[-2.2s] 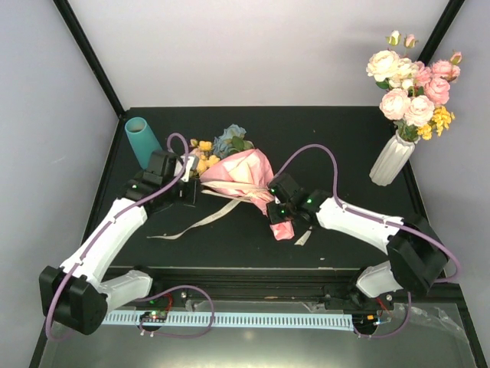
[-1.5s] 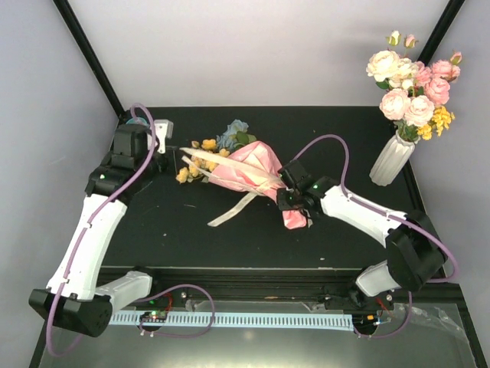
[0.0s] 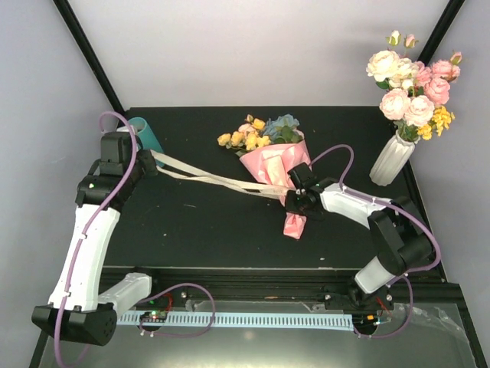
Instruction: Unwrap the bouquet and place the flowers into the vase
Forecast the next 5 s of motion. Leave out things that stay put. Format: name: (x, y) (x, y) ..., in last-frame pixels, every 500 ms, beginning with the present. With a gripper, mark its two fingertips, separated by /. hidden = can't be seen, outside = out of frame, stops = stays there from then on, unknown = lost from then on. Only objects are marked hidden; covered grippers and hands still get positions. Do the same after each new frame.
cream ribbon: (226, 183) (216, 197) (208, 204) stops
pink wrapping paper: (279, 178) (278, 177) (275, 177) (267, 179) (266, 181) (266, 182) (274, 185) (279, 190) (281, 194) (284, 196) (286, 196)
blue rose bunch: (286, 150) (284, 149) (283, 149) (275, 146) stops
yellow flower bunch: (254, 153) (253, 152) (252, 150) (245, 147) stops
peach rose stem: (263, 159) (262, 159) (260, 158) (251, 156) stops
pink rose stem: (293, 163) (292, 162) (290, 161) (281, 156) stops
robot's left gripper: (143, 158)/(144, 158) (123, 159)/(124, 159) (97, 179)/(129, 162) (113, 182)/(142, 164) (151, 180)/(175, 168) (161, 179)/(184, 170) (197, 186)/(218, 183) (230, 193)/(249, 198) (254, 192)/(269, 206) (263, 179)/(278, 193) (271, 174)/(285, 186)
robot's right gripper: (292, 208)/(292, 208) (290, 207)/(290, 207) (285, 206)/(287, 206) (256, 194)/(274, 194) (256, 177)/(277, 174) (269, 170)/(270, 170) (306, 177)/(306, 177) (326, 211)/(326, 211) (328, 230)/(331, 230) (318, 215)/(343, 219) (308, 201)/(328, 206)

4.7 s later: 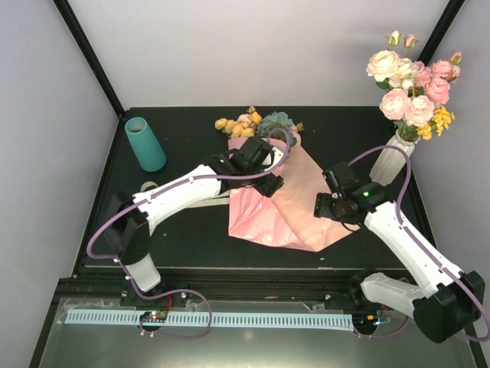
pink wrapping paper: (286, 196) (286, 196) (286, 196) (286, 196) (278, 198) (271, 202) (269, 205) stops
blue rose bunch: (274, 149) (274, 149) (274, 149) (274, 149) (274, 150) (270, 153) (267, 157) stops
yellow flower bunch: (245, 147) (245, 147) (245, 147) (245, 148) (245, 148) (243, 151) (240, 156) stops
robot's left gripper: (267, 172)/(282, 186) (270, 177)/(284, 189) (267, 185)/(269, 187) (254, 167)/(255, 167) (211, 185)/(212, 185) (191, 206)/(192, 205) (183, 219)/(192, 218) (174, 183)/(194, 182) (195, 206)/(210, 207) (197, 229)/(211, 228) (198, 229)/(211, 228)
robot's right gripper: (318, 209)/(341, 213) (304, 201)/(322, 206) (304, 209)/(320, 215) (291, 208)/(304, 213) (276, 220)/(289, 224) (283, 224)/(296, 228) (290, 229)/(305, 232) (272, 203)/(286, 205) (258, 192)/(270, 196) (250, 212)/(261, 216) (255, 237)/(267, 240)

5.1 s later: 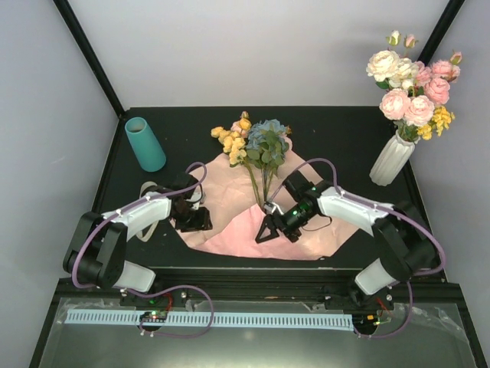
pink wrapping paper: (266, 206) (266, 210) (263, 212) (260, 216) stops
blue rose bunch: (267, 157) (267, 157) (267, 157) (267, 157) (267, 157) (267, 157) (266, 157) (266, 157) (268, 139) (259, 126) (241, 125)
robot's left gripper: (198, 229)/(211, 228) (211, 216)/(222, 216) (222, 228)/(231, 231) (219, 234)/(228, 237) (198, 199)/(212, 200) (218, 193)/(230, 193) (220, 193)/(232, 192) (219, 193)/(230, 193) (217, 190)/(231, 191) (205, 154)/(227, 160) (201, 133)/(217, 142)
robot's right gripper: (257, 241)/(270, 245) (273, 264)/(286, 269) (269, 229)/(281, 230) (272, 187)/(295, 190) (282, 174)/(303, 177) (262, 184)/(276, 186) (260, 181)/(269, 182) (264, 188)/(267, 188) (269, 179)/(270, 179) (260, 155)/(261, 155) (243, 174)/(244, 174)

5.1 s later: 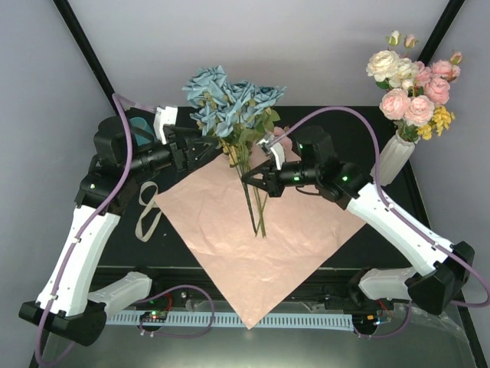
blue rose bunch: (236, 124) (230, 133) (224, 128) (182, 86) (129, 34) (90, 38) (71, 51) (88, 76) (102, 94) (109, 100) (109, 100)
robot's left gripper: (201, 132)/(217, 141) (212, 132)/(218, 139) (212, 130)/(213, 131) (160, 71)/(164, 72) (122, 40)/(128, 40) (68, 36)/(73, 35) (68, 64)/(72, 62) (81, 81)/(85, 80) (99, 104)/(103, 101) (81, 112)/(103, 92) (48, 125)/(62, 89)
robot's right gripper: (243, 178)/(243, 178) (237, 190)/(237, 190) (233, 195)/(239, 182) (251, 183)/(272, 165) (255, 182)/(279, 166) (256, 186)/(279, 168) (256, 187)/(279, 168) (257, 187)/(280, 168) (257, 187)/(281, 169) (256, 187)/(279, 170) (250, 177)/(275, 162)

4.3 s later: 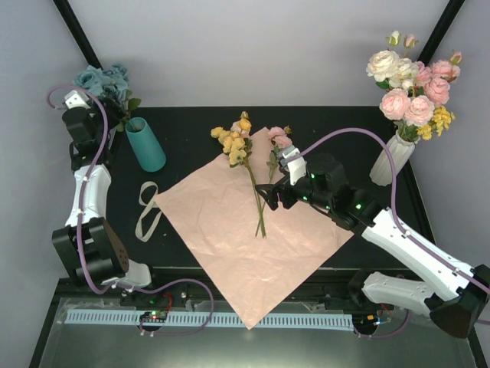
robot's left gripper: (91, 111)/(113, 95) (50, 119)/(66, 86) (84, 129)/(104, 99) (108, 181)/(134, 159) (127, 184)/(153, 168) (134, 181)/(159, 166) (136, 180)/(162, 166) (140, 179)/(166, 165) (156, 171)/(178, 161) stops
robot's right gripper: (256, 187)/(280, 169) (252, 184)/(276, 167) (242, 173)/(264, 161) (247, 182)/(259, 176) (253, 186)/(261, 183) (250, 180)/(254, 178) (253, 179)/(256, 178) (253, 177)/(253, 177) (246, 160)/(258, 156) (250, 178)/(258, 175) (250, 177)/(255, 175)

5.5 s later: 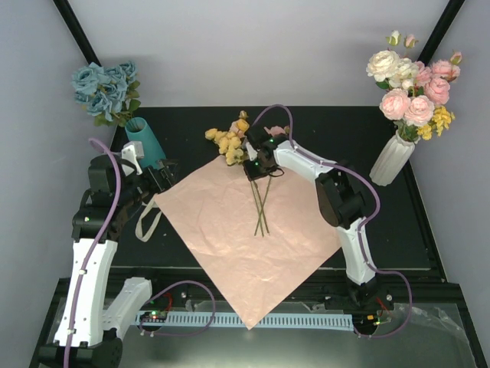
yellow flower bunch: (237, 156) (226, 110) (205, 104) (184, 112) (177, 111) (149, 91) (122, 49) (107, 35) (88, 45) (78, 62) (80, 84)
robot's left gripper: (158, 172)/(179, 163) (169, 166)/(189, 160) (192, 152)/(204, 152) (208, 141)/(215, 143) (208, 135)/(209, 135) (189, 113)/(190, 113) (151, 62)/(153, 63) (136, 57)/(138, 58) (99, 52)/(102, 52) (105, 74)/(107, 74) (86, 94)/(105, 86)
robot's right gripper: (252, 175)/(252, 175) (247, 140)/(247, 140) (234, 143)/(235, 143) (222, 157)/(222, 157) (218, 167)/(219, 163) (224, 175)/(237, 158) (237, 172)/(257, 155) (240, 174)/(260, 155) (245, 176)/(266, 156) (245, 176)/(266, 156) (244, 179)/(264, 159)

